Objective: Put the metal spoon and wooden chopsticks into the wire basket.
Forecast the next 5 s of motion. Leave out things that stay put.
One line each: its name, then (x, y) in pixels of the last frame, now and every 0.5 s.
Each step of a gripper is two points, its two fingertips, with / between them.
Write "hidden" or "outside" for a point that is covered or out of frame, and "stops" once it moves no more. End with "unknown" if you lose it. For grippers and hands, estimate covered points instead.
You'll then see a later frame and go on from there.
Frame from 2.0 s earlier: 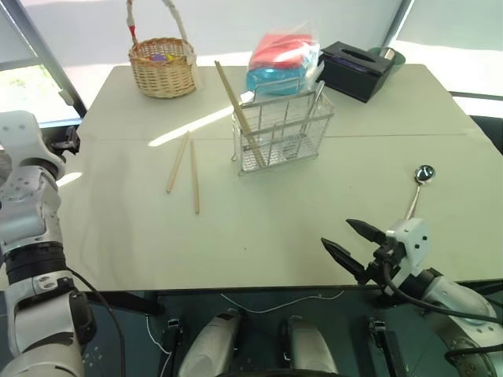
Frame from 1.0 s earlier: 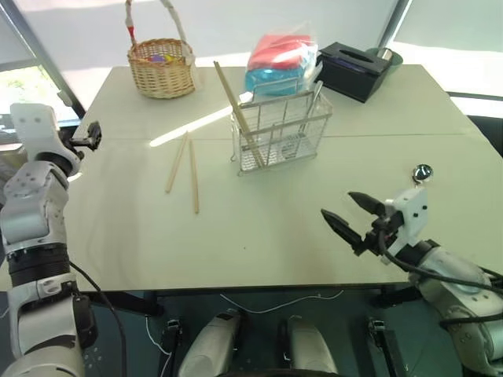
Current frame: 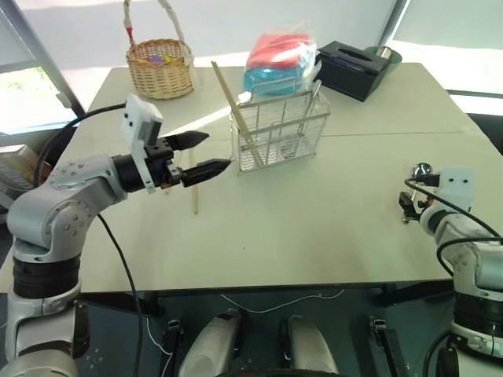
metal spoon: (415, 191) (415, 191) (407, 185) (416, 163) (348, 86) (329, 81) (324, 81) (321, 81) (315, 101) (321, 134) (332, 189)
wooden chopstick: (193, 177) (193, 177) (193, 177) (190, 178) (186, 179) stops
wooden chopstick: (176, 163) (176, 163) (176, 163) (173, 163) (169, 165) (168, 165) stops
left gripper: (209, 135)/(232, 161) (235, 162)/(245, 198) (240, 160)/(248, 199) (240, 154)/(249, 192) (242, 139)/(251, 177) (243, 135)/(253, 173) (242, 133)/(253, 170) (242, 130)/(254, 167) (240, 129)/(253, 166) stops
right gripper: (402, 194)/(432, 192) (394, 200)/(425, 198) (406, 203)/(412, 202) (419, 187)/(424, 185) (365, 108)/(369, 104) (348, 100)/(352, 96) (343, 98)/(347, 94) (340, 97)/(343, 93) (334, 110)/(349, 84) (333, 101)/(350, 71) (332, 130)/(351, 97)

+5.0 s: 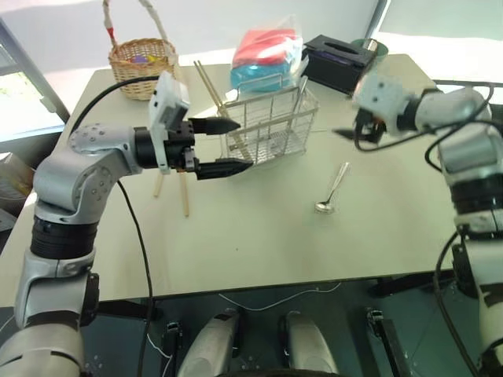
metal spoon: (332, 189) (332, 189) (332, 189) (332, 189) (337, 166) (343, 136) (325, 35) (303, 63) (286, 98) (289, 80) (322, 63)
left gripper: (241, 126)/(254, 163) (244, 133)/(254, 171) (241, 145)/(248, 184) (248, 160)/(251, 200) (247, 155)/(251, 194) (247, 151)/(251, 190) (247, 145)/(251, 184) (244, 141)/(250, 181) (243, 137)/(248, 176) (240, 129)/(247, 168) (239, 128)/(246, 167)
right gripper: (332, 130)/(351, 97) (333, 177)/(336, 145) (313, 210)/(317, 178) (312, 222)/(322, 194) (320, 188)/(327, 171) (328, 147)/(330, 143) (320, 12)/(323, 8) (310, 17)/(314, 13) (294, 64)/(298, 60) (299, 37)/(303, 33) (333, 22)/(337, 18)

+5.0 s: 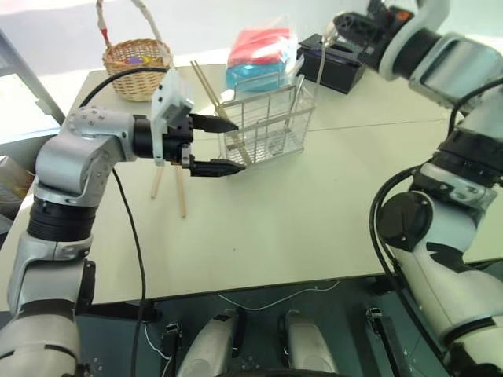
metal spoon: (322, 63) (313, 67) (303, 59) (295, 88) (292, 104) (289, 104) (282, 107) (275, 111) (279, 111) stops
left gripper: (239, 128)/(246, 167) (239, 126)/(246, 166) (239, 126)/(246, 165) (238, 125)/(245, 164) (233, 108)/(244, 148) (227, 104)/(240, 143) (193, 91)/(214, 124) (141, 99)/(174, 118) (169, 146)/(199, 159) (173, 160)/(199, 171) (179, 160)/(196, 167)
right gripper: (333, 22)/(337, 18) (316, 27)/(320, 23) (310, 15)/(314, 11) (301, 52)/(305, 48) (297, 60)/(300, 53) (289, 68)/(294, 64) (291, 100)/(303, 85) (285, 152)/(305, 124) (271, 167)/(293, 139) (272, 180)/(295, 154) (274, 186)/(296, 159)

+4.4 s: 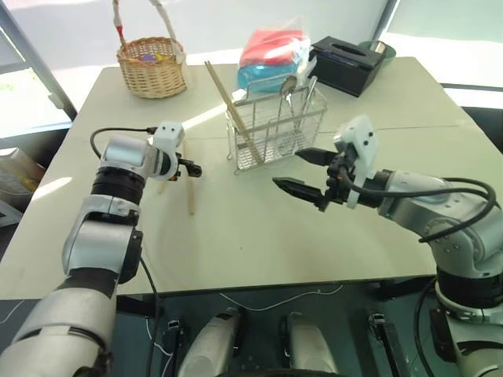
wooden chopstick: (189, 177) (189, 175) (189, 173) (177, 107) (204, 48) (238, 53) (245, 75) (243, 96) stops
left gripper: (171, 159)/(200, 171) (178, 160)/(196, 168) (184, 161)/(193, 164) (172, 89)/(177, 90) (199, 17)/(204, 18) (235, 26)/(241, 28) (213, 54)/(226, 56) (131, 73)/(165, 76) (147, 148)/(178, 156) (148, 154)/(178, 160) (159, 157)/(169, 159)
right gripper: (272, 179)/(295, 153) (274, 185)/(296, 158) (276, 190)/(297, 162) (278, 191)/(298, 162) (281, 183)/(303, 155) (293, 167)/(318, 140) (299, 159)/(325, 133) (297, 158)/(322, 133) (292, 156)/(317, 130) (288, 175)/(312, 148) (288, 179)/(310, 152)

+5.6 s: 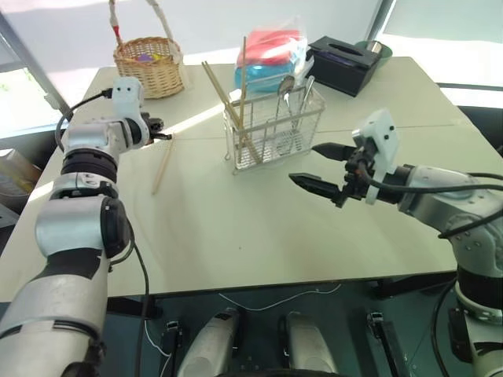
wooden chopstick: (163, 163) (163, 163) (164, 163) (164, 163) (158, 160) (157, 162) (160, 162) (159, 159) (160, 59) (230, 16) (245, 71)
left gripper: (157, 122)/(163, 123) (143, 122)/(173, 130) (148, 147)/(178, 153) (163, 156)/(168, 157) (149, 147)/(178, 153) (143, 145)/(170, 151) (148, 156)/(168, 163) (156, 160)/(160, 162) (157, 67)/(163, 68) (227, 0)/(233, 2) (236, 49)/(252, 50)

